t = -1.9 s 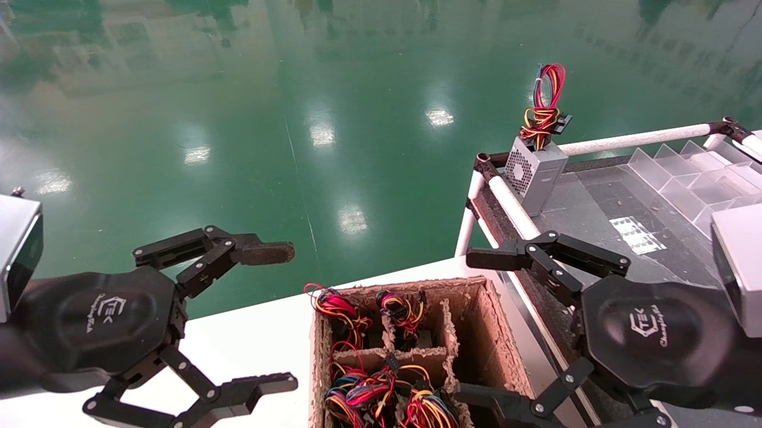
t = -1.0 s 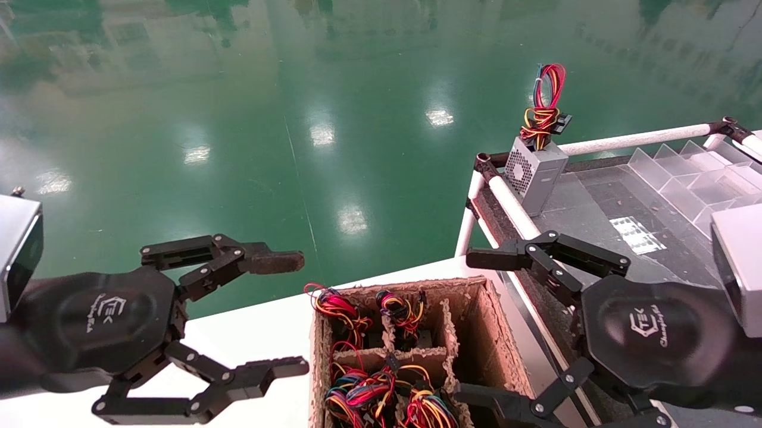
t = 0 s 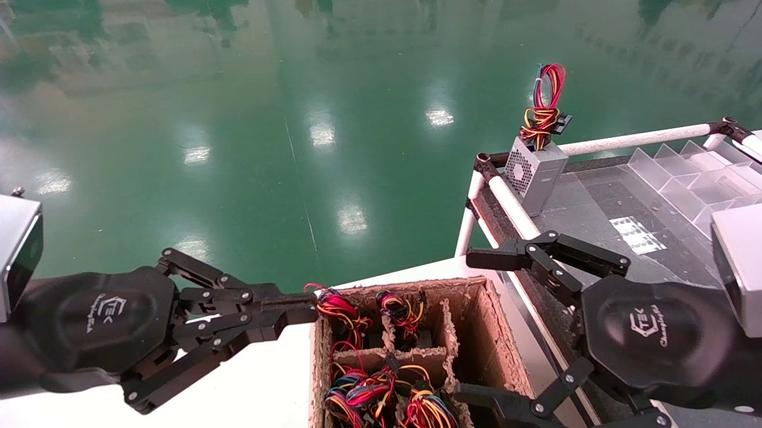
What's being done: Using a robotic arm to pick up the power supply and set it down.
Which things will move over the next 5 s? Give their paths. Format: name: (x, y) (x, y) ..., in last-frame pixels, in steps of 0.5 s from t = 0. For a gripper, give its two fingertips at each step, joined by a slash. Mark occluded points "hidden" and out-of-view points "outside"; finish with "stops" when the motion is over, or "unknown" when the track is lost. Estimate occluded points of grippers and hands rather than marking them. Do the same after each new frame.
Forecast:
grey power supply with coloured cables: hidden hidden hidden hidden hidden hidden hidden (495, 421) (498, 371) (558, 291) (654, 213)
robot's left gripper: (316, 320)/(316, 298) (317, 312)/(317, 305) (316, 323)/(316, 295) (308, 351)/(308, 273) (294, 377)/(297, 256) (289, 385)/(293, 252) stops
robot's right gripper: (459, 391)/(466, 282) (459, 391)/(466, 282) (471, 408)/(475, 305) outside/(510, 407) outside outside outside outside (535, 351)/(535, 333) (598, 194)/(603, 178) (730, 110)/(739, 95)

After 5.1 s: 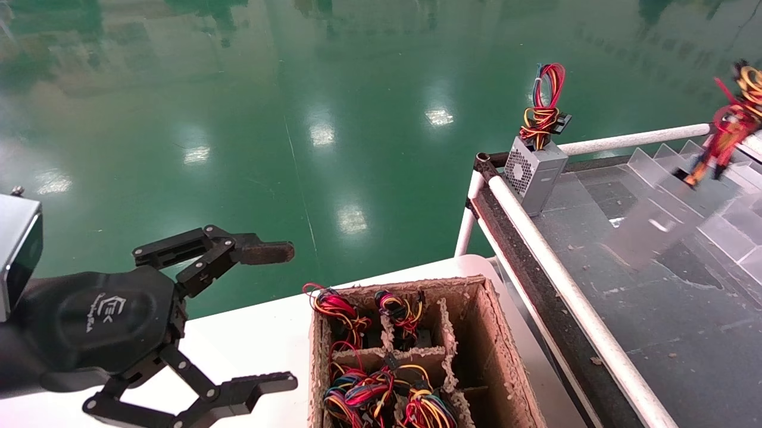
grey power supply with coloured cables: (673, 197) (665, 187) (655, 178) (632, 177) (609, 176) (602, 175) (599, 174) (596, 174) (585, 174) (577, 171) (571, 166)
robot's right gripper: (751, 109)/(761, 95) (747, 121)/(756, 110) (712, 96)/(720, 87) (681, 101)/(688, 93) (644, 103)/(650, 95) (630, 100)/(636, 92) (619, 98)/(625, 90) (621, 98)/(627, 91) (611, 98)/(617, 91) (590, 91)/(595, 84) (577, 82)/(583, 75)

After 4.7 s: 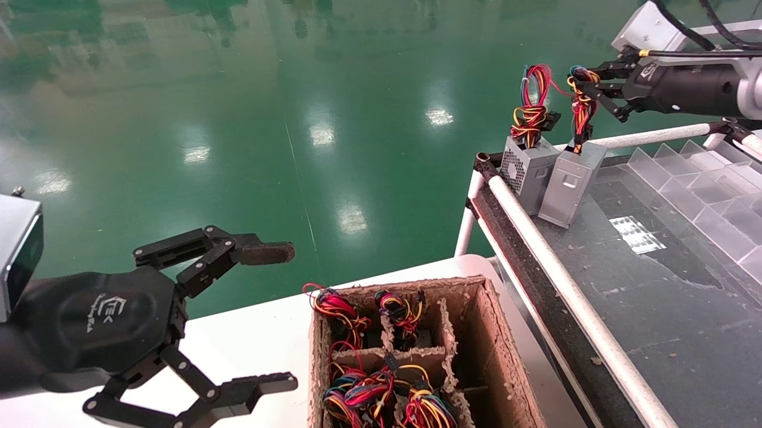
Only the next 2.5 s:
robot's right gripper: (584, 87)/(589, 80) (570, 82)/(575, 75) (559, 89)/(564, 82) (556, 89)/(563, 80) (559, 57)/(579, 36) outside

